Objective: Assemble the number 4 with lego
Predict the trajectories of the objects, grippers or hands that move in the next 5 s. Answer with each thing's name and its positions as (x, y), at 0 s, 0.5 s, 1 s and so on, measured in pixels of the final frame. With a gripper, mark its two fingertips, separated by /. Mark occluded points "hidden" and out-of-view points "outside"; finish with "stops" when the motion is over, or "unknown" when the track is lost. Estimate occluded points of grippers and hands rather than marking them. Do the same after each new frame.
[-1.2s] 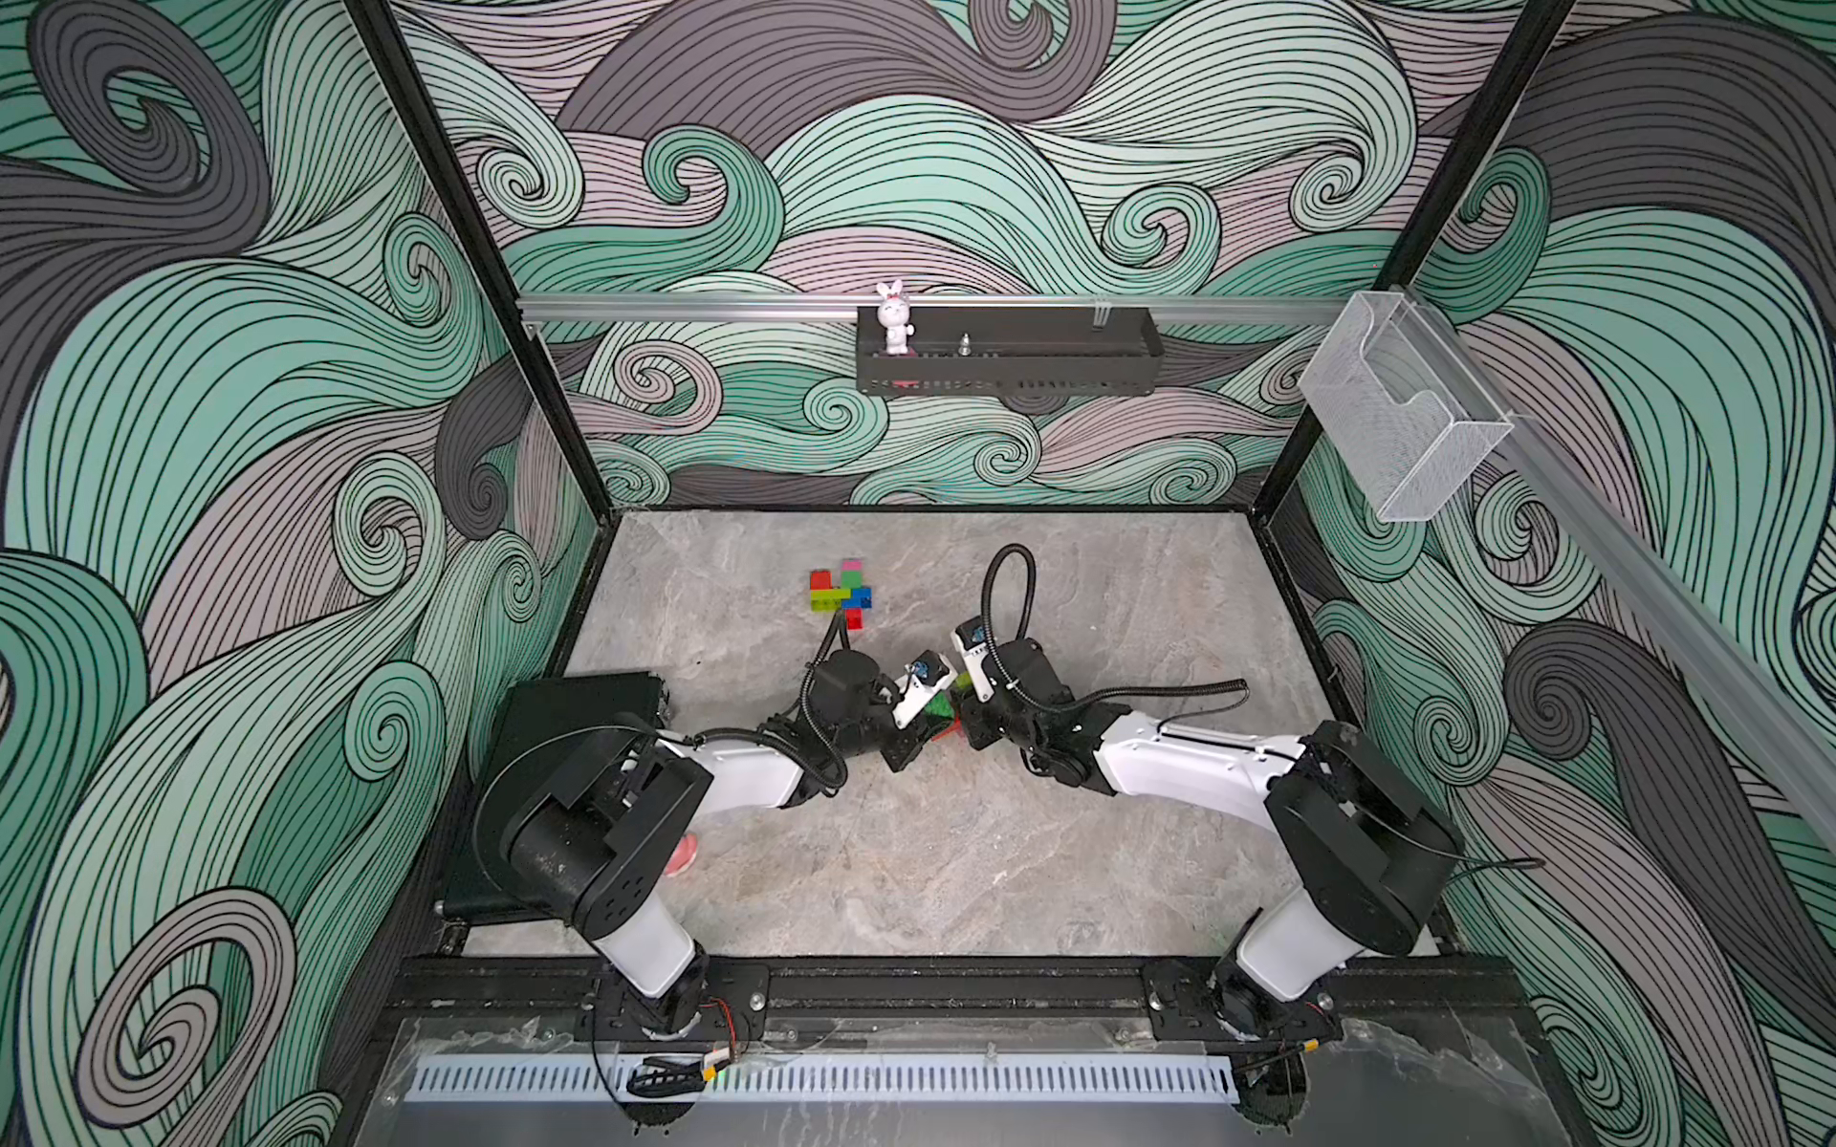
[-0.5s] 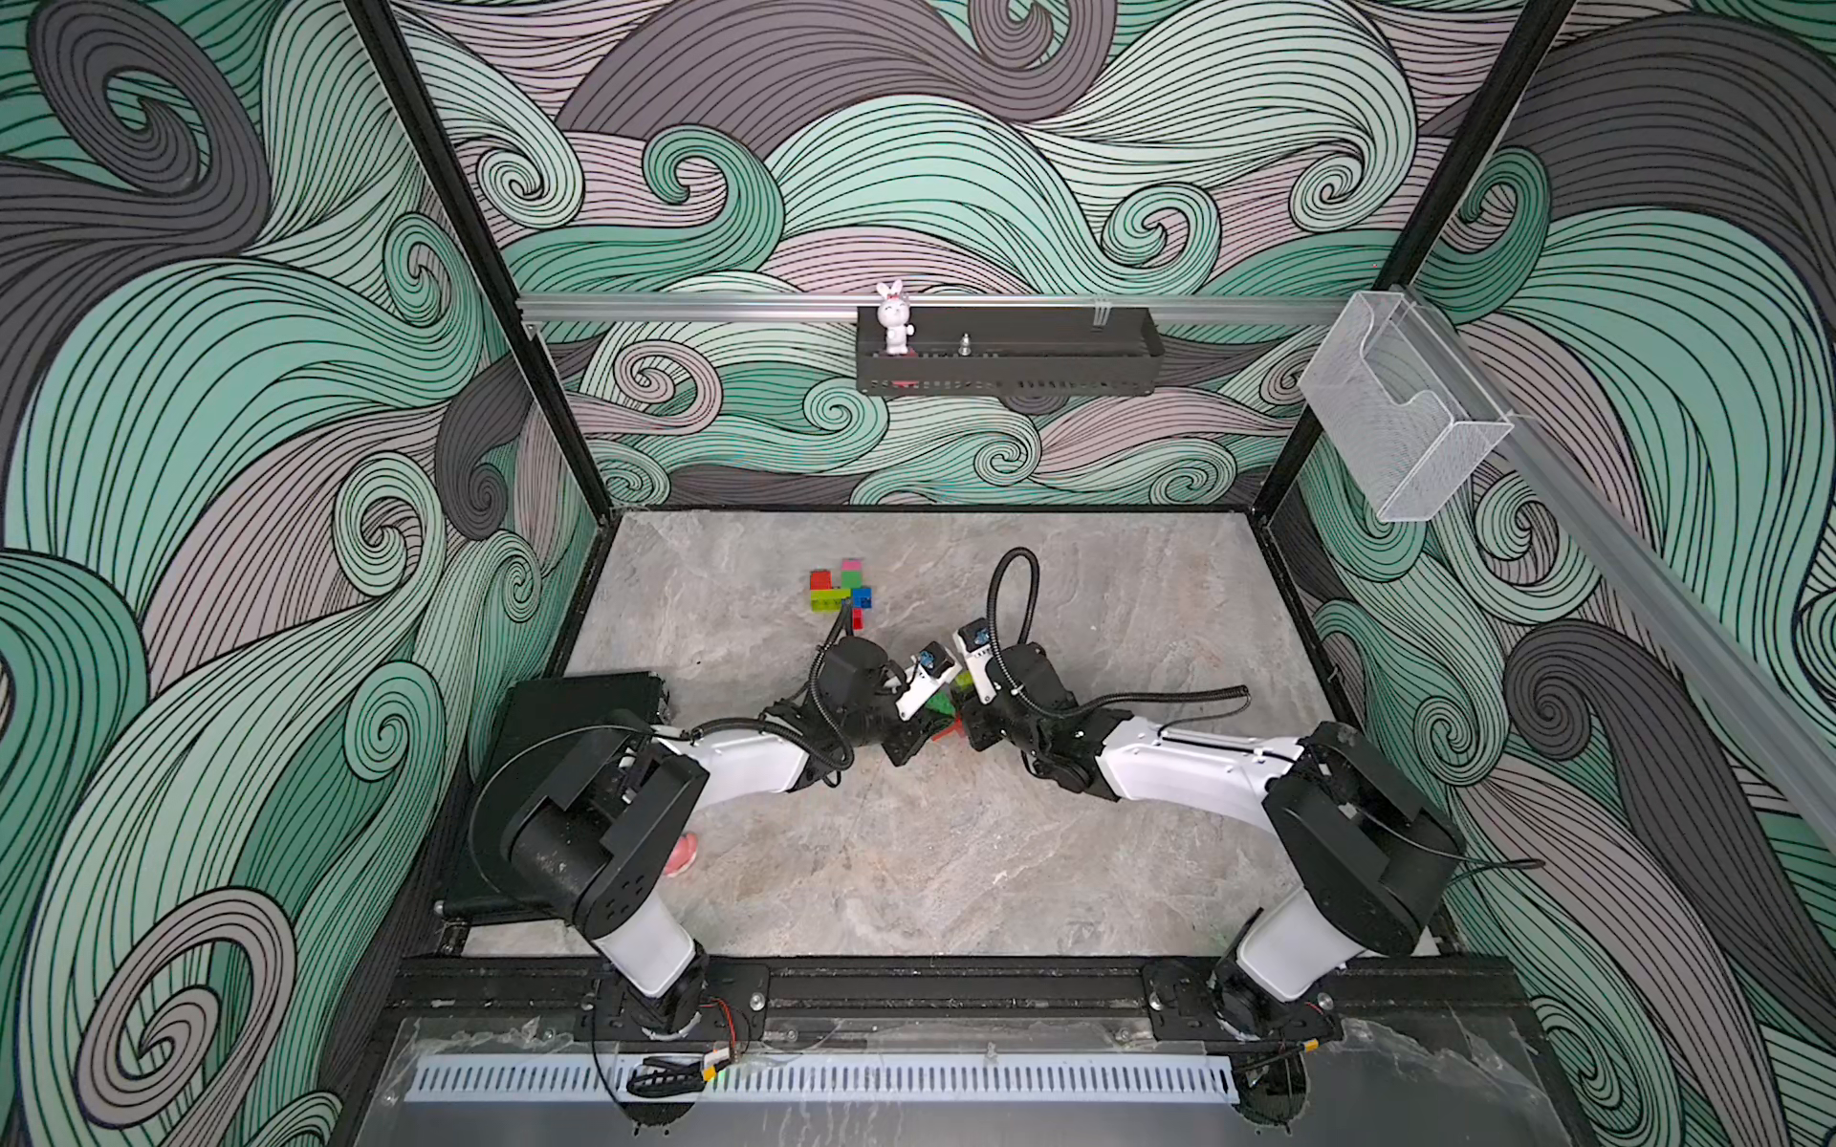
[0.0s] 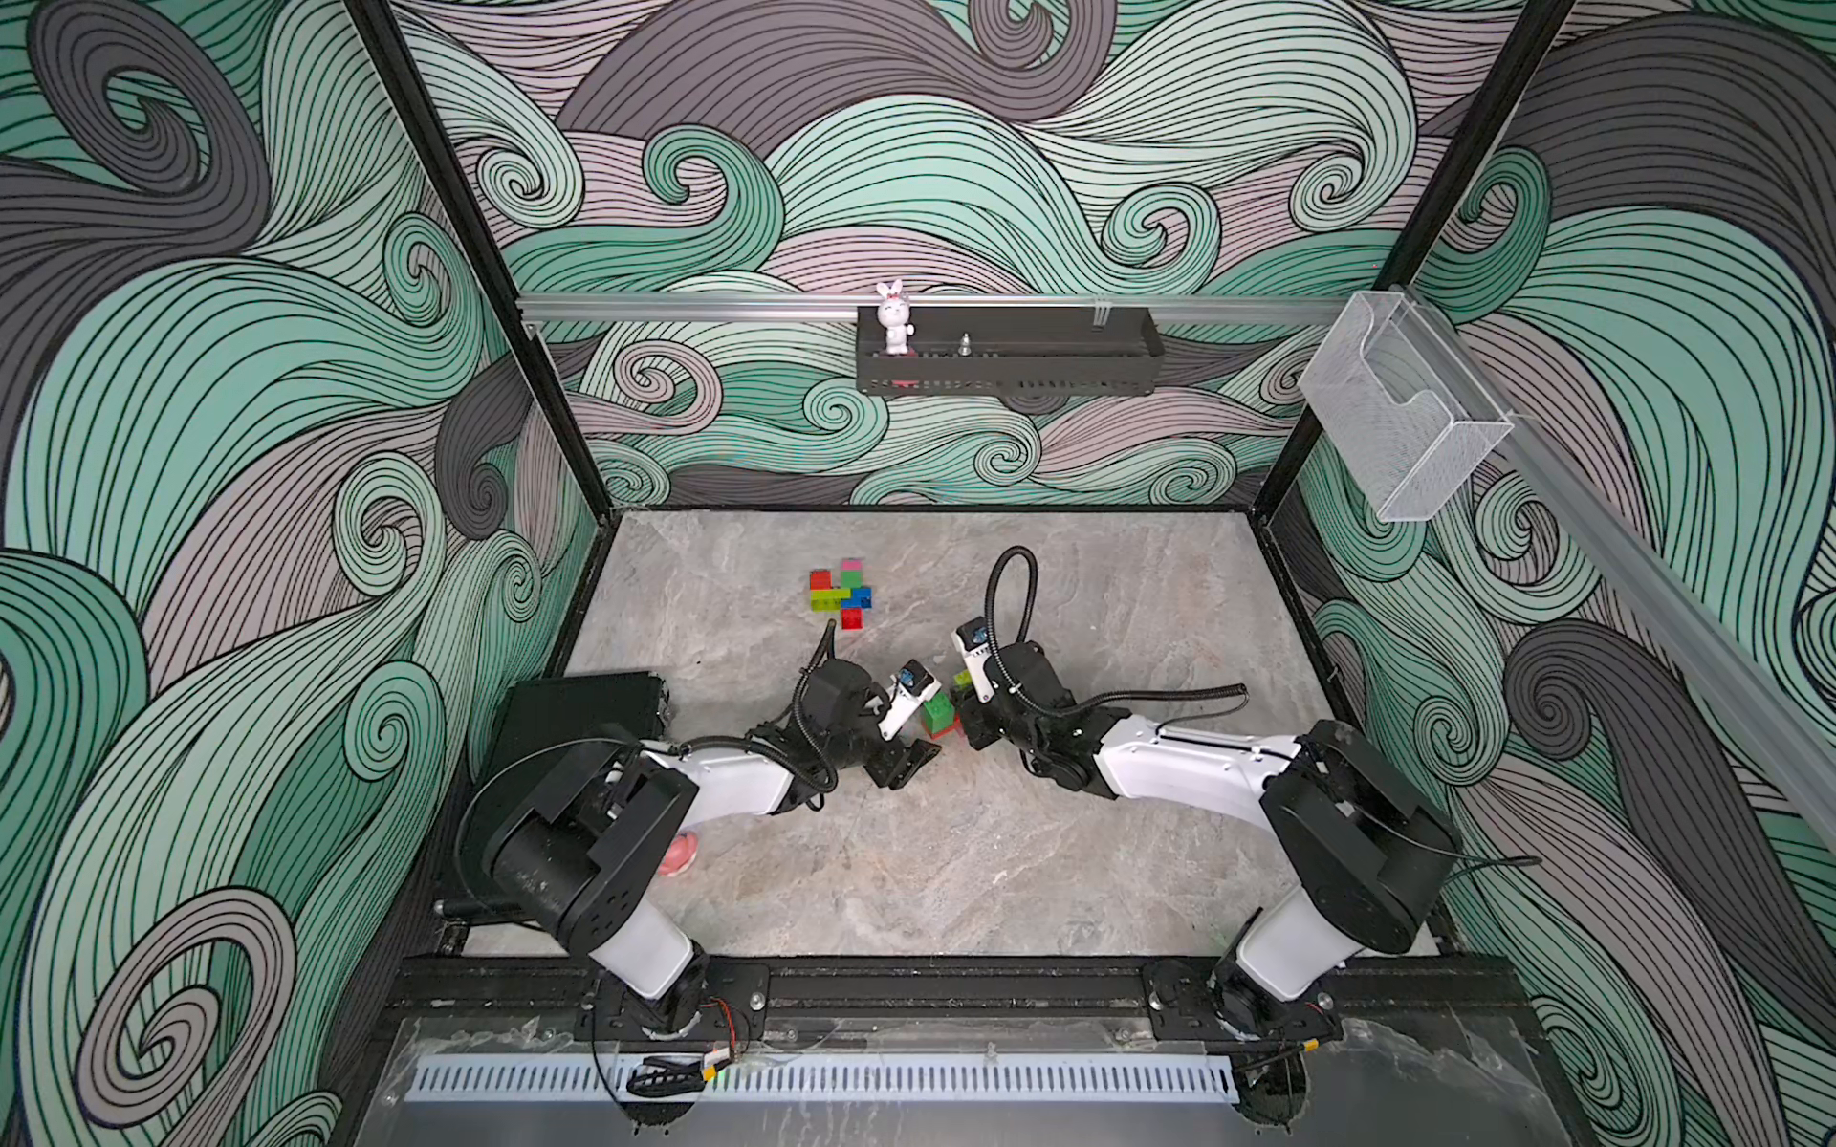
multicolored lego assembly: (955, 705) (957, 704) (958, 703) (958, 703) (960, 704) (965, 705) (967, 703) (962, 680) (948, 635) (962, 634) (982, 635)
robot's left gripper: (910, 714)/(939, 751) (933, 707)/(954, 738) (937, 709)/(952, 732) (937, 710)/(950, 731) (938, 711)/(949, 729) (940, 714)/(952, 732) (940, 713)/(952, 731) (938, 704)/(951, 719) (916, 625)/(933, 630) (946, 642)/(961, 638) (965, 637)/(978, 630)
robot's right gripper: (954, 697)/(974, 687) (954, 697)/(974, 686) (954, 697)/(974, 686) (954, 697)/(974, 686) (955, 697)/(974, 686) (972, 740)/(1007, 717) (997, 732)/(1056, 696) (1074, 689)/(1146, 687) stops

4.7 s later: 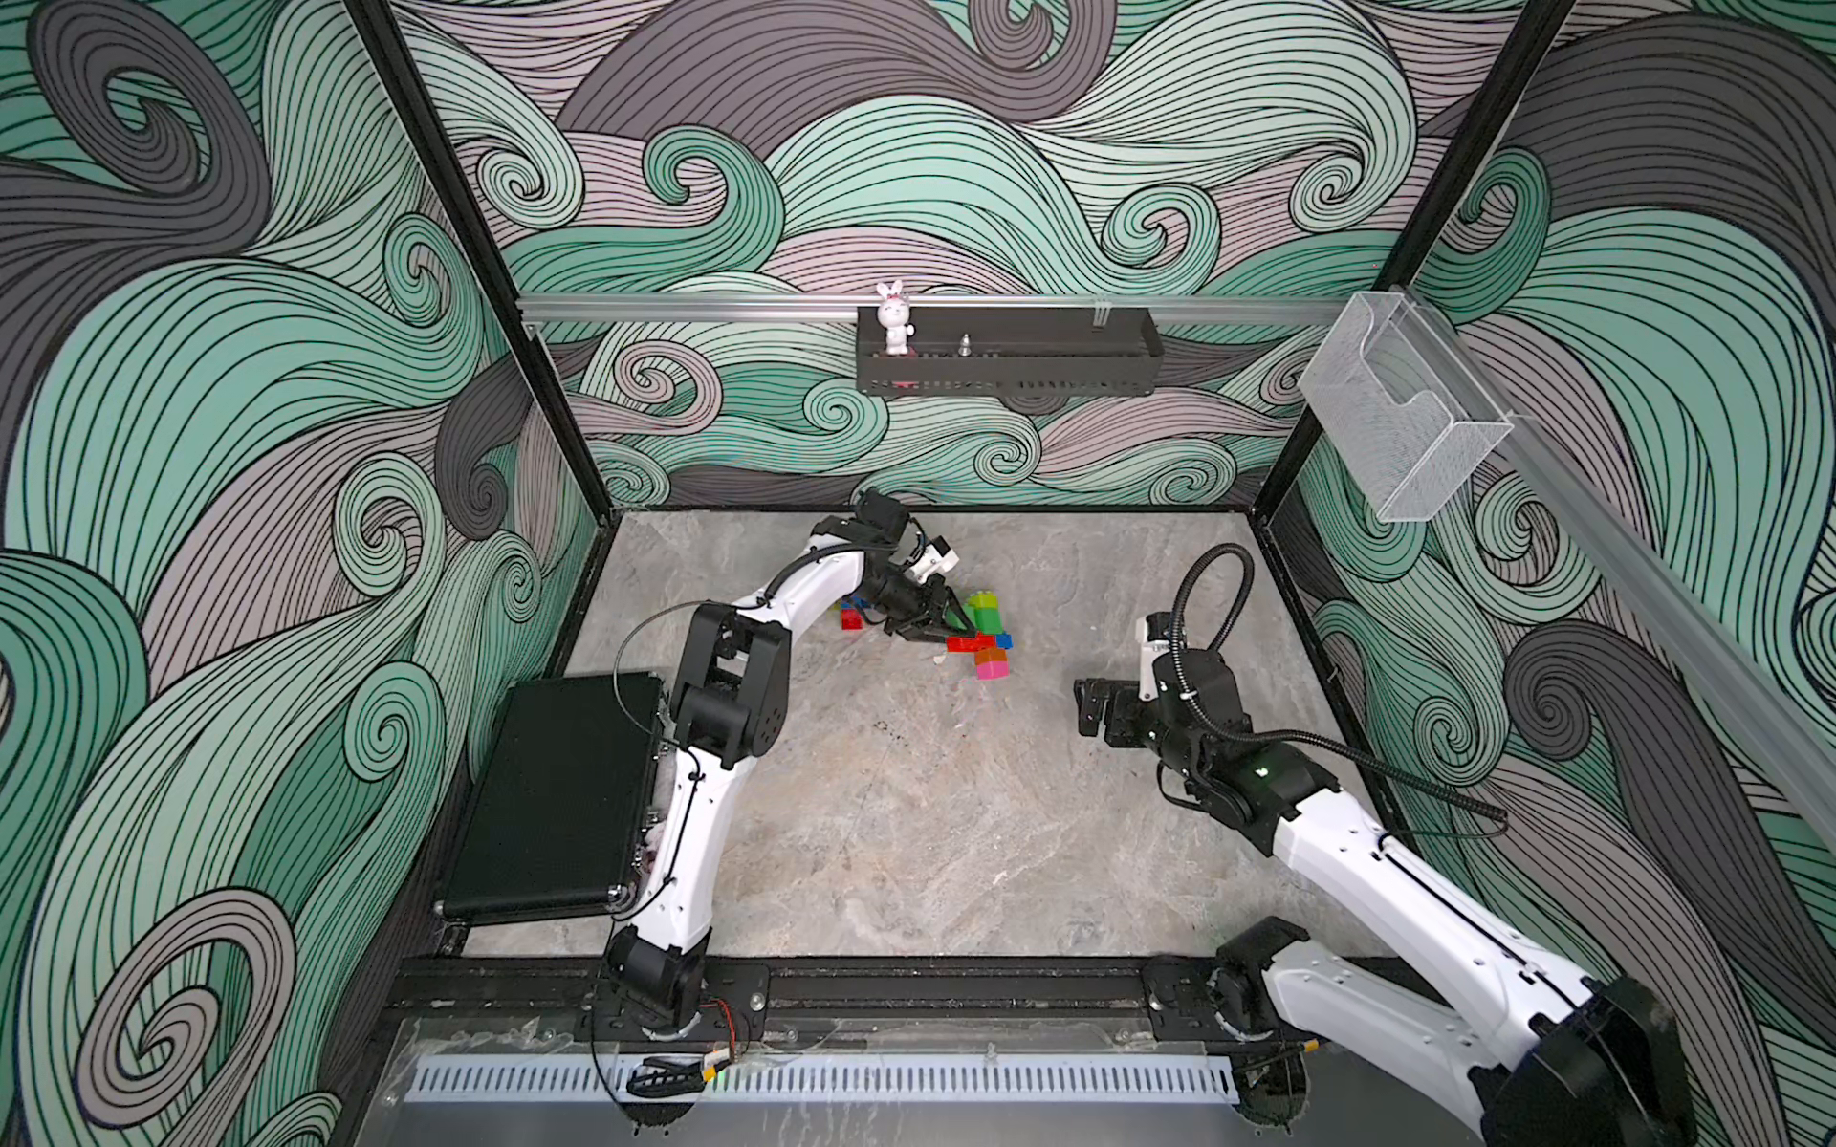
robot's left gripper: (959, 639)/(973, 633) (967, 643)/(979, 635) (972, 638)/(984, 629) (974, 637)/(985, 625) (967, 643)/(982, 627) (965, 637)/(983, 617) (959, 629)/(980, 610) (913, 628)/(943, 615) (694, 620)/(763, 605) (592, 692)/(662, 660) (639, 676)/(707, 657)
robot's right gripper: (1077, 684)/(1148, 686) (1078, 690)/(1149, 691) (1079, 693)/(1150, 695) (1080, 697)/(1153, 698) (1081, 699)/(1153, 699) (1081, 699)/(1153, 700) (1081, 700)/(1154, 700) (1091, 691)/(1165, 693) (1171, 639)/(1248, 665) (1244, 657)/(1318, 695) (1178, 653)/(1252, 663)

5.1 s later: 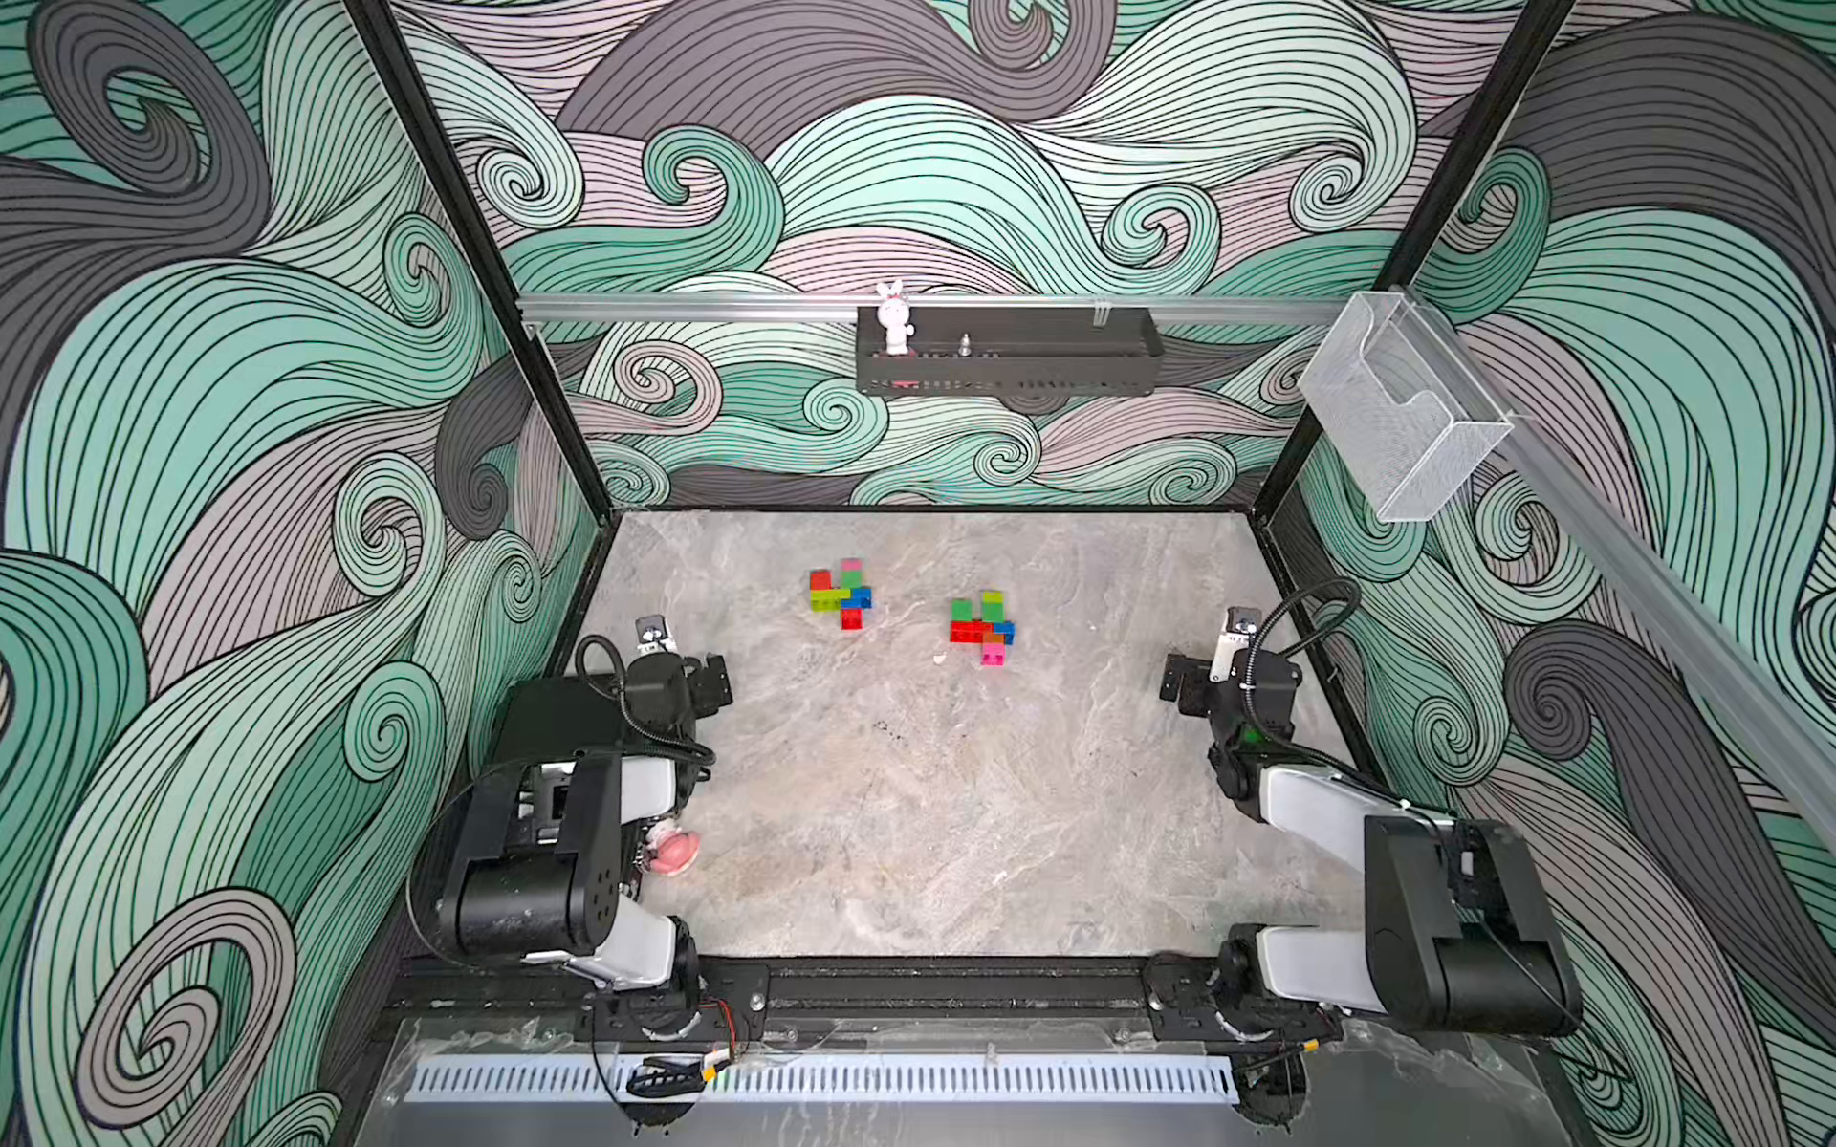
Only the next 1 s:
robot's right gripper: (1175, 652)/(1249, 661) (1129, 669)/(1195, 667) (1134, 654)/(1201, 653)

